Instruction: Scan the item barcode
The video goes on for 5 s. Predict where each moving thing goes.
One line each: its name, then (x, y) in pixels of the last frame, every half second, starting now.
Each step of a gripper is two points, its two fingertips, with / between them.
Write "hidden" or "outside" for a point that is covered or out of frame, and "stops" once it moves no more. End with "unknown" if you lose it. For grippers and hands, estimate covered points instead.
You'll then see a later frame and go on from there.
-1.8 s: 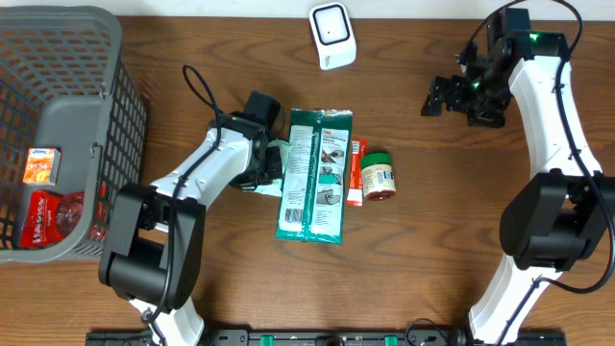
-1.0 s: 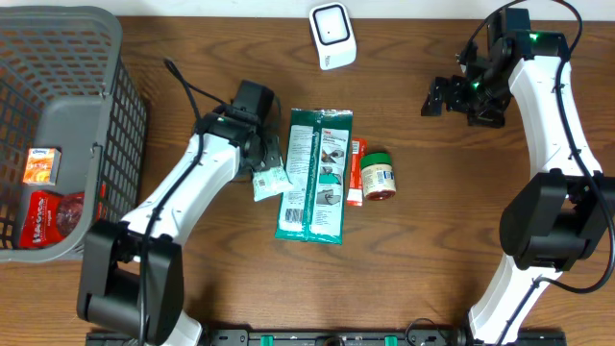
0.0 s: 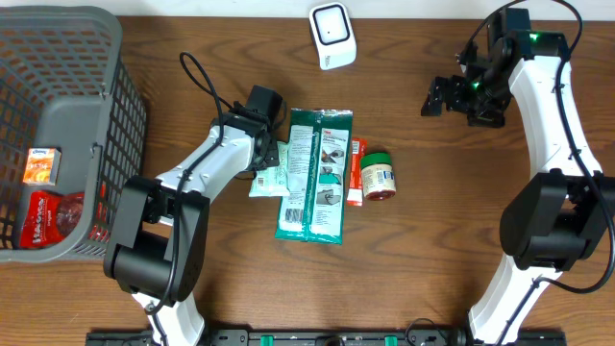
robot's left gripper: (256, 161)/(258, 160) (237, 118)/(258, 117) (49, 102)/(75, 80) (31, 183)/(46, 158) (59, 207)/(71, 183) (67, 215)/(77, 192) (45, 199)/(57, 165) (59, 210)/(71, 178) (67, 211)/(72, 201) (54, 210)/(66, 175) (73, 208)/(87, 173)

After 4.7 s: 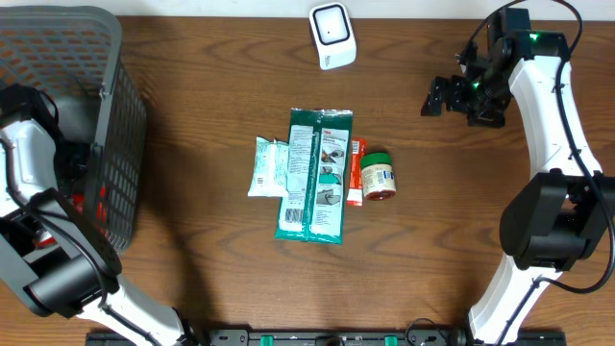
red candy bag: (62, 216) (62, 216) (62, 215) (66, 215) (67, 215) (63, 207) (56, 194) (63, 170) (130, 109) (208, 70) (290, 69)
robot's left gripper: (56, 208)/(69, 172) (75, 209)/(89, 175) (78, 213)/(85, 197) (62, 192)/(63, 188) (72, 215)/(88, 171) (86, 223)/(106, 183) (84, 203)/(85, 201) (29, 153)/(30, 150) (87, 91)/(88, 89) (222, 74)/(224, 74) (286, 77)/(286, 77)
robot's right gripper: (425, 112)/(466, 122) (425, 112)/(466, 122) (425, 112)/(466, 122) (425, 112)/(466, 122) (425, 112)/(466, 122) (425, 112)/(466, 122) (425, 112)/(466, 122) (425, 112)/(466, 122) (425, 112)/(466, 122) (418, 106)/(456, 118) (472, 72)/(471, 94)

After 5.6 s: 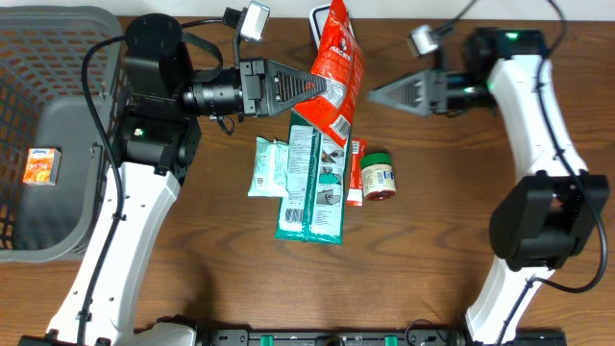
red candy bag: (332, 75) (330, 74) (331, 74) (332, 72) (332, 72) (330, 75) (426, 176) (447, 197) stops
robot's left gripper: (325, 84)/(326, 84) (321, 81)/(321, 81) (322, 78)/(323, 78) (323, 78)/(323, 78) (322, 79)/(323, 79) (288, 57)/(303, 59) (264, 83)/(286, 83) (244, 119)/(270, 115) (222, 141)/(252, 135) (210, 144)/(241, 137) (208, 147)/(239, 140)
robot's right gripper: (374, 97)/(367, 96) (369, 95)/(360, 87) (356, 102)/(347, 86) (352, 93)/(344, 75) (346, 81)/(344, 76) (351, 84)/(351, 84) (441, 105)/(441, 105) (450, 141)/(486, 148) (468, 170)/(498, 182) (517, 162)/(557, 187) (464, 193)/(483, 207)

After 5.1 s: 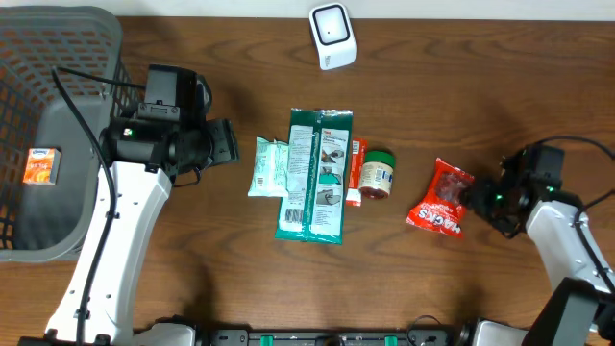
red candy bag: (446, 197) (442, 197) (437, 196) (440, 193) (476, 191) (503, 187) (488, 193) (473, 190) (468, 191) (462, 193) (458, 194)
robot's right gripper: (462, 194)/(481, 207) (455, 203)/(470, 214) (454, 189)/(471, 203) (445, 192)/(453, 198) (501, 183)/(501, 183) (527, 182)/(527, 182) (486, 176)/(486, 176) (426, 161)/(455, 161) (489, 165)/(489, 165) (469, 188)/(469, 188) (475, 151)/(477, 152)

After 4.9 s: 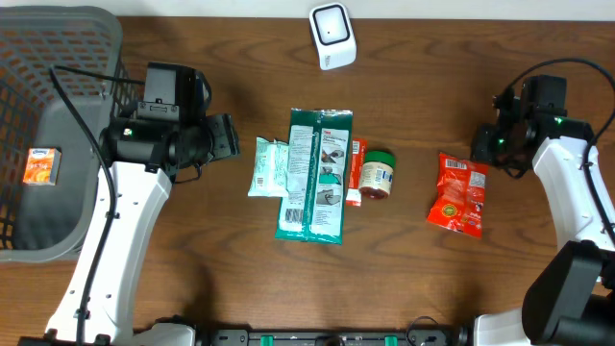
red candy bag: (458, 194) (459, 193) (459, 192) (459, 191) (459, 190) (459, 190) (439, 174) (440, 168) (442, 163) (451, 162) (455, 161)
robot's right gripper: (474, 150)/(477, 151) (462, 172)/(464, 173) (466, 171)/(467, 171) (451, 200)/(451, 200) (478, 163)/(478, 163) (497, 212)/(497, 212) (425, 201)/(425, 201) (423, 171)/(423, 171) (423, 183)/(423, 183) (426, 148)/(427, 148) (513, 142)/(515, 142)

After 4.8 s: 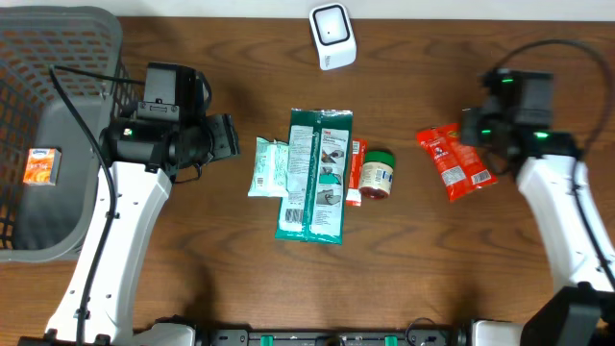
red candy bag: (455, 161) (455, 161) (435, 160) (414, 159) stops
small orange box: (41, 166) (41, 166) (41, 166) (41, 166) (41, 166) (41, 166) (41, 166) (41, 166) (45, 165) (59, 157) (65, 153)
robot's left gripper: (208, 140)/(239, 133) (208, 140)/(239, 133) (208, 140)/(239, 133) (208, 139)/(239, 132) (200, 142)/(237, 133) (24, 87)/(67, 59) outside/(21, 122) (22, 172)/(55, 151) (32, 176)/(61, 159) (57, 157)/(76, 143) (28, 154)/(55, 137)
robot's right gripper: (474, 120)/(477, 120) (501, 157)/(502, 158) (447, 162)/(449, 163) (434, 169)/(437, 170) (438, 149)/(464, 155) (449, 122)/(490, 131) stops

